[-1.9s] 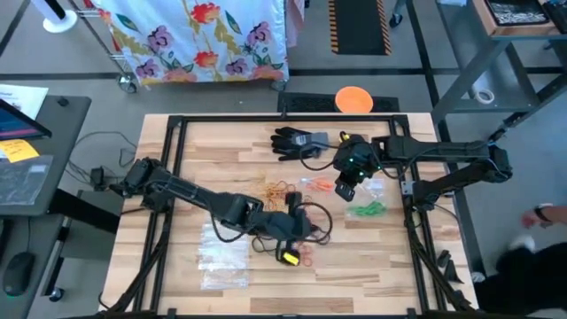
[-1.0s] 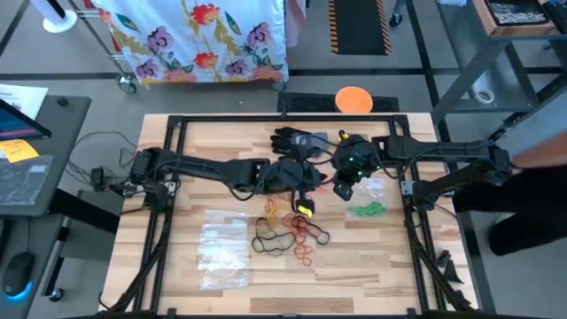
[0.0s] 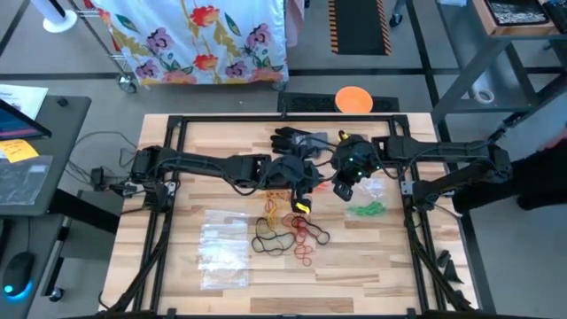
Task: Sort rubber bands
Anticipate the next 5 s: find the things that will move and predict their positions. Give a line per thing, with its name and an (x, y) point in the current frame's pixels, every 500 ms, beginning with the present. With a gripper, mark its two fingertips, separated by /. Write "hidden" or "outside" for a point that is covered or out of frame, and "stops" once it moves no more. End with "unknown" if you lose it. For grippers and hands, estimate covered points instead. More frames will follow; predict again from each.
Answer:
robot's left gripper: (322, 175)/(323, 180) (308, 187)/(308, 197) (292, 220)/(292, 229) (292, 209)/(294, 217) (289, 212)/(292, 220) (288, 222)/(288, 223) (287, 218)/(287, 218) (287, 253)/(287, 256) (288, 237)/(288, 246) (295, 230)/(296, 238) (293, 224)/(294, 232)

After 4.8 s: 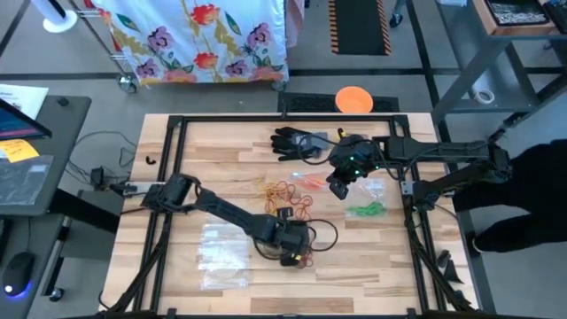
robot's left gripper: (295, 231)/(296, 238) (297, 229)/(298, 237) (298, 233)/(299, 240) (296, 235)/(297, 242) (298, 235)/(298, 235) (296, 237)/(296, 237) (304, 241)/(303, 247) (289, 231)/(288, 237) (259, 211)/(261, 214) (285, 243)/(285, 245) (292, 250)/(293, 252)

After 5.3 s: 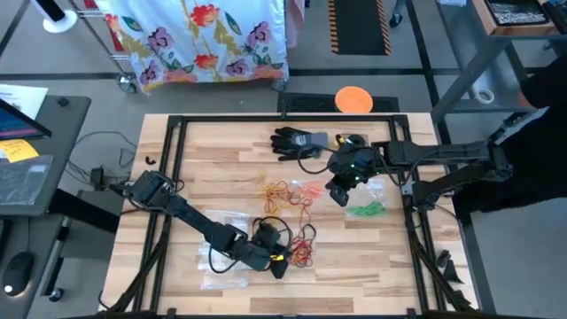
robot's left gripper: (290, 250)/(292, 253) (294, 254)/(300, 261) (296, 252)/(301, 261) (291, 250)/(296, 259) (285, 247)/(291, 256) (290, 255)/(296, 263) (293, 256)/(299, 263) (295, 258)/(297, 262) (298, 253)/(298, 253) (303, 209)/(303, 209) (314, 190)/(314, 190)

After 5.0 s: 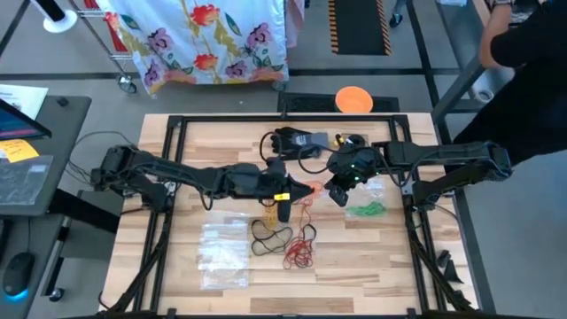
clear zip bag with orange bands: (308, 189) (308, 188) (307, 184) (305, 184) (304, 184) (301, 176) (297, 167) stops
robot's left gripper: (314, 190)/(314, 190) (311, 182)/(311, 182) (318, 178)/(318, 178) (317, 176)/(320, 181) (280, 176)/(283, 183) (259, 177)/(262, 184) (253, 152)/(255, 159) (254, 143)/(255, 150) (271, 148)/(272, 154) (269, 146)/(270, 155) (276, 150)/(277, 160)
robot's right gripper: (325, 188)/(325, 188) (325, 186)/(325, 186) (322, 182)/(322, 182) (322, 182)/(322, 182) (322, 182)/(322, 182) (310, 176)/(310, 176) (310, 162)/(310, 162) (315, 156)/(315, 156) (307, 165)/(307, 165) stops

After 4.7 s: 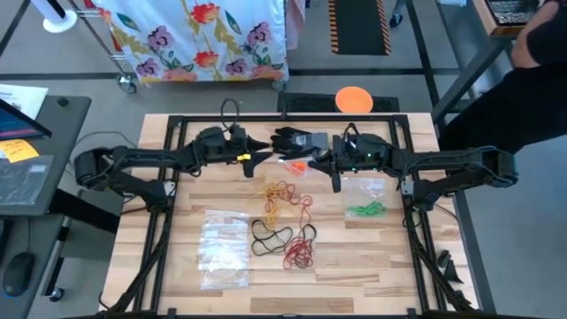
clear zip bag with orange bands: (297, 166) (297, 166) (297, 166) (296, 163) (296, 161) (297, 158) (297, 154) (296, 153) (292, 157) (287, 162) (283, 169)
robot's left gripper: (270, 146)/(273, 154) (269, 149)/(270, 160) (272, 153)/(273, 164) (274, 162)/(273, 173) (277, 156)/(278, 167) (277, 153)/(278, 165) (278, 149)/(279, 160) (279, 151)/(279, 157) (279, 154)/(279, 154) (278, 159)/(278, 159) (277, 166)/(277, 166)
robot's right gripper: (308, 164)/(308, 163) (309, 164)/(309, 162) (308, 159)/(308, 157) (309, 152)/(309, 151) (308, 149)/(309, 148) (308, 147)/(308, 146) (308, 144)/(309, 143) (309, 142)/(309, 140) (309, 142)/(309, 140) (307, 153)/(309, 141) (294, 160)/(295, 146)

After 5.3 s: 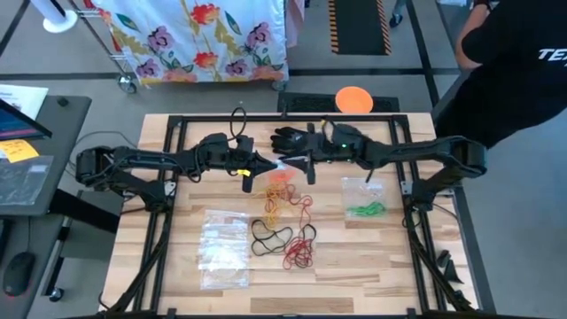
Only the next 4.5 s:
robot's left gripper: (277, 166)/(277, 166) (277, 166)/(277, 166) (277, 163)/(277, 163) (277, 162)/(277, 162) (277, 162)/(277, 162) (277, 162)/(277, 162) (277, 164)/(277, 166) (275, 154)/(276, 165) (274, 156)/(276, 164) (276, 162)/(276, 162)
robot's right gripper: (283, 160)/(284, 147) (276, 162)/(277, 151) (276, 159)/(276, 155) (276, 159)/(276, 157) stops

